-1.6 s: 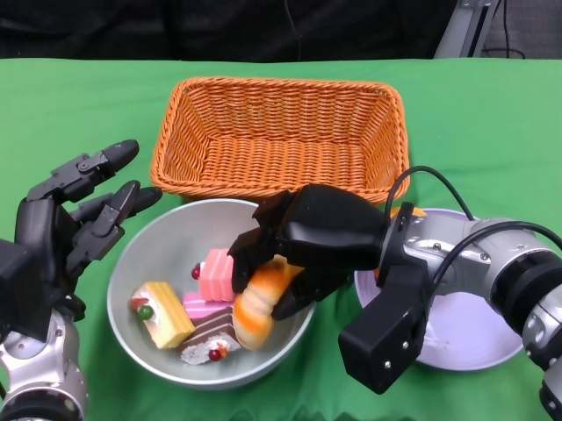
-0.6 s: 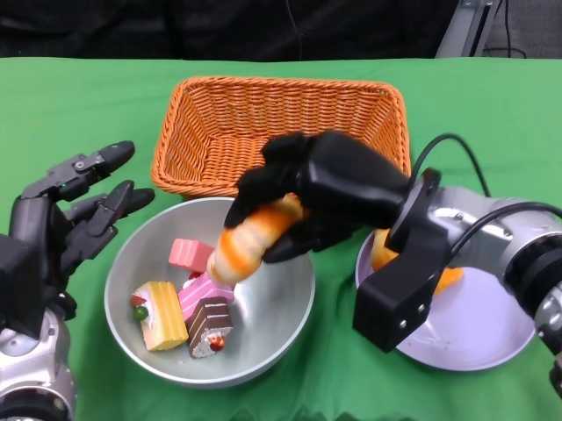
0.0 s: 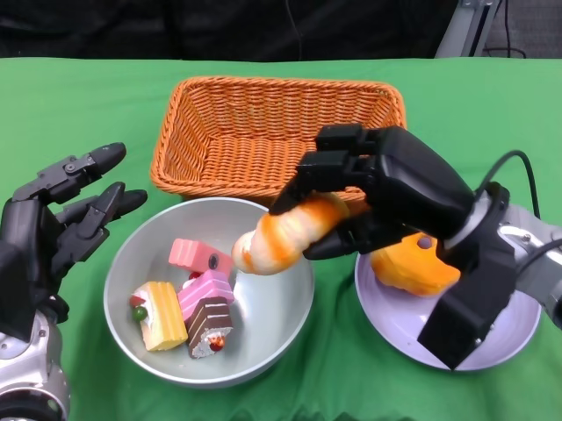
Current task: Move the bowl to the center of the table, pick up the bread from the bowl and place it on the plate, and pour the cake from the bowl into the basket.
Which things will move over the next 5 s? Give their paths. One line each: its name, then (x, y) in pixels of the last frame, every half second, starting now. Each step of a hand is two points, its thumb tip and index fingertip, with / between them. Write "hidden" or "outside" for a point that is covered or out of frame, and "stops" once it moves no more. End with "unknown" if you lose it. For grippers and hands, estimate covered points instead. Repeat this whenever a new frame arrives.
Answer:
ring-shaped bread: (290, 233) (348, 240) (407, 246) (448, 249) (450, 251) (444, 253) (438, 255) (442, 269) (446, 283) (445, 289) (450, 282)
left robot hand: (121, 183)/(124, 147) (118, 185)/(121, 149) (115, 186)/(117, 151) (107, 187)/(110, 152) (106, 188)/(109, 153) (106, 189)/(110, 155) (107, 190)/(111, 156) stops
right robot hand: (305, 254)/(271, 211) (361, 260)/(333, 216) (418, 265)/(395, 221) (452, 269)/(436, 225) (457, 266)/(441, 224) (456, 260)/(439, 220) (456, 254)/(436, 217) (456, 266)/(438, 230) (456, 277)/(440, 244) (455, 290)/(437, 250) (458, 295)/(439, 233)

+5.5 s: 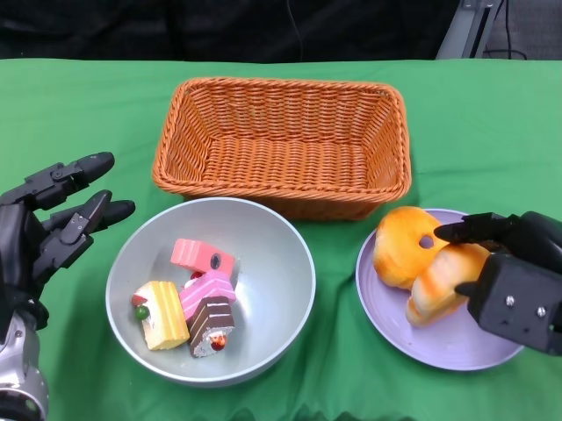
ring-shaped bread: (450, 284) (450, 281) (450, 277) (448, 271) (450, 267) (451, 271) stops
left robot hand: (110, 191)/(112, 157) (110, 192)/(112, 157) (110, 192)/(113, 157) (111, 193)/(114, 157) (114, 194)/(118, 158) (113, 194)/(117, 158) (113, 194)/(117, 158) (114, 194)/(117, 158) (114, 197)/(117, 156) (119, 203)/(121, 156) (124, 220)/(133, 171)
right robot hand: (455, 289)/(435, 232) (451, 285)/(432, 219) (447, 277)/(429, 206) (441, 258)/(428, 186) (439, 247)/(433, 175) (444, 250)/(443, 173) (453, 240)/(453, 169) (466, 216)/(456, 181) (490, 222)/(474, 215) (501, 248)/(491, 244) (497, 269)/(489, 265)

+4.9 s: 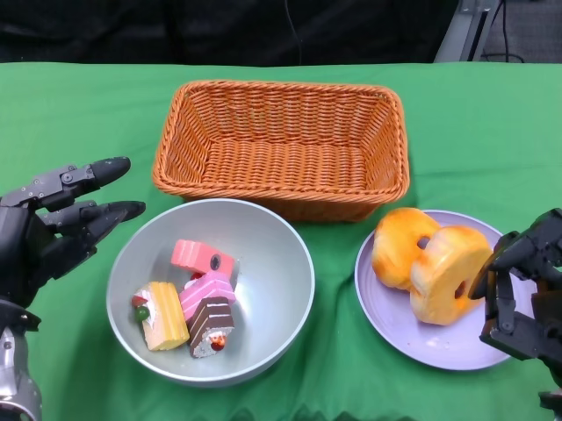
pale grey bowl: (210, 292) (210, 292) (210, 292) (210, 292) (210, 292) (210, 292) (210, 292) (210, 292) (211, 293) (212, 290) (195, 275)
chocolate cake slice: (210, 326) (210, 326) (210, 326) (210, 326) (210, 326) (210, 326) (210, 326) (210, 326) (212, 326) (211, 324) (196, 303)
salmon pink cake slice: (202, 259) (202, 259) (202, 259) (202, 259) (202, 259) (202, 259) (202, 259) (202, 259) (205, 260) (206, 259) (181, 257)
magenta striped cake slice: (206, 294) (206, 294) (206, 294) (206, 294) (206, 294) (206, 294) (206, 294) (206, 294) (208, 294) (209, 292) (198, 277)
left robot hand: (124, 211)/(129, 162) (127, 255)/(146, 206) (131, 298)/(164, 251) (126, 342)/(172, 299) (98, 369)/(148, 330) (97, 381)/(150, 345) (105, 394)/(163, 357) (108, 398)/(170, 360) (119, 392)/(180, 354) (131, 383)/(190, 346) (130, 385)/(181, 336)
right robot hand: (497, 269)/(489, 266) (497, 266)/(490, 262) (497, 263)/(491, 258) (496, 260)/(491, 254) (493, 259)/(488, 254) (494, 261)/(489, 257) (495, 263)/(490, 258) stops

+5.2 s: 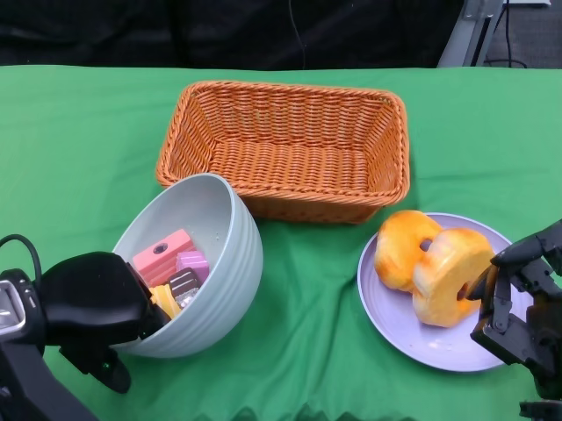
pale grey bowl: (184, 266) (209, 271) (233, 277) (233, 277) (233, 277) (233, 277) (233, 277) (233, 277) (234, 276) (237, 275) (240, 273)
yellow cake slice: (162, 307) (178, 310) (195, 314) (195, 314) (197, 314) (199, 313) (202, 313) (207, 310) (214, 305) (218, 302) (220, 301)
chocolate cake slice: (187, 291) (220, 299) (252, 306) (252, 306) (254, 306) (255, 306) (257, 306) (262, 305) (268, 302) (272, 300) (275, 299)
salmon pink cake slice: (164, 257) (190, 259) (215, 261) (215, 261) (217, 260) (218, 260) (220, 260) (226, 258) (236, 253) (240, 251) (243, 250)
magenta striped cake slice: (191, 268) (212, 276) (234, 284) (234, 284) (235, 284) (237, 283) (239, 282) (245, 281) (254, 277) (259, 275) (261, 274)
left robot hand: (126, 388)/(174, 332) (140, 381)/(196, 332) (155, 375)/(218, 332) (154, 380)/(219, 339) (154, 381)/(215, 342) (154, 382)/(212, 346) (156, 382)/(211, 349) (160, 381)/(218, 345) (159, 379)/(224, 337) (166, 376)/(227, 337) (178, 371)/(227, 343)
right robot hand: (497, 266)/(492, 261) (497, 266)/(491, 261) (497, 267)/(491, 261) (497, 268)/(491, 262) (498, 267)/(492, 261) (500, 267)/(493, 260) (502, 266)/(496, 259) (508, 264)/(501, 257) (511, 262)/(505, 255) stops

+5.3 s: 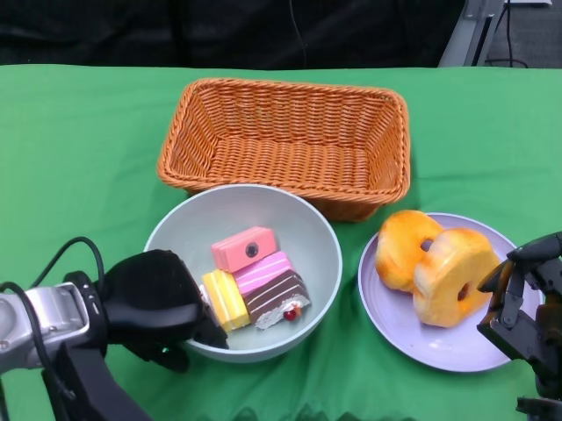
pale grey bowl: (242, 273) (254, 274) (243, 273) (245, 265) (255, 220) (265, 174) (282, 136) (311, 109) (334, 99) (350, 95) (364, 88)
yellow cake slice: (222, 300) (232, 299) (227, 302) (228, 296) (236, 252) (243, 209) (260, 173) (291, 148) hidden hidden hidden
chocolate cake slice: (277, 298) (286, 302) (281, 298) (284, 294) (293, 251) (303, 208) (319, 170) (347, 139) (367, 123) (384, 111) (404, 95)
salmon pink cake slice: (244, 249) (258, 248) (248, 251) (254, 243) (262, 199) (270, 155) (284, 119) (307, 96) (322, 89) (337, 89) (354, 85)
magenta striped cake slice: (263, 274) (276, 275) (266, 275) (271, 268) (279, 225) (288, 181) (302, 145) (327, 120) (346, 109) (363, 105) (383, 95)
left robot hand: (186, 367)/(227, 346) (203, 362)/(234, 350) (203, 363)/(228, 339) (198, 353)/(216, 334) (208, 310)/(226, 291) (218, 267)/(236, 248) (238, 229)/(257, 206) (274, 200)/(295, 166) (302, 185)/(326, 143) (328, 176)/(350, 126) (356, 166)/(369, 104)
right robot hand: (513, 262)/(508, 255) (513, 262)/(507, 255) (511, 264)/(505, 257) (511, 265)/(505, 258) (495, 274)/(488, 267) (478, 283)/(471, 276) (463, 291)/(456, 284) (452, 296)/(443, 289) (450, 295)/(440, 288) stops

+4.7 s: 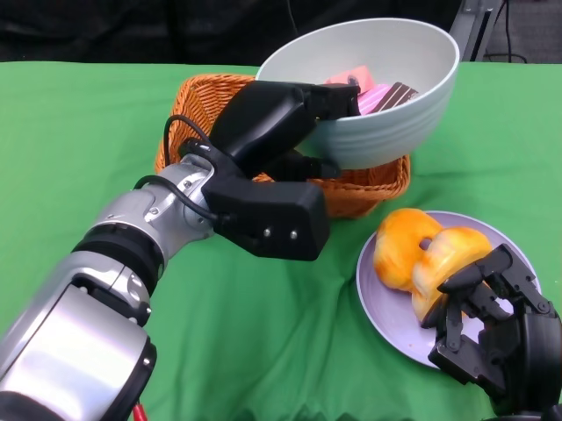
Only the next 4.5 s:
pale grey bowl: (357, 93) (369, 84) (379, 74) (384, 69) (385, 65) (382, 57) (373, 56) (353, 46) (339, 37) (342, 39)
chocolate cake slice: (393, 104) (404, 95) hidden hidden hidden hidden (335, 168) stops
salmon pink cake slice: (344, 88) (354, 85) hidden hidden hidden hidden (370, 150) stops
magenta striped cake slice: (371, 102) (383, 95) hidden hidden hidden hidden (328, 154) stops
left robot hand: (340, 171)/(358, 118) (363, 153)/(367, 92) (382, 121)/(362, 61) (390, 100)/(354, 42) (385, 76)/(341, 34) (372, 45)/(320, 24) (353, 31)/(305, 26) (325, 18)/(284, 31) (308, 8)/(269, 32) (317, 9)/(276, 29)

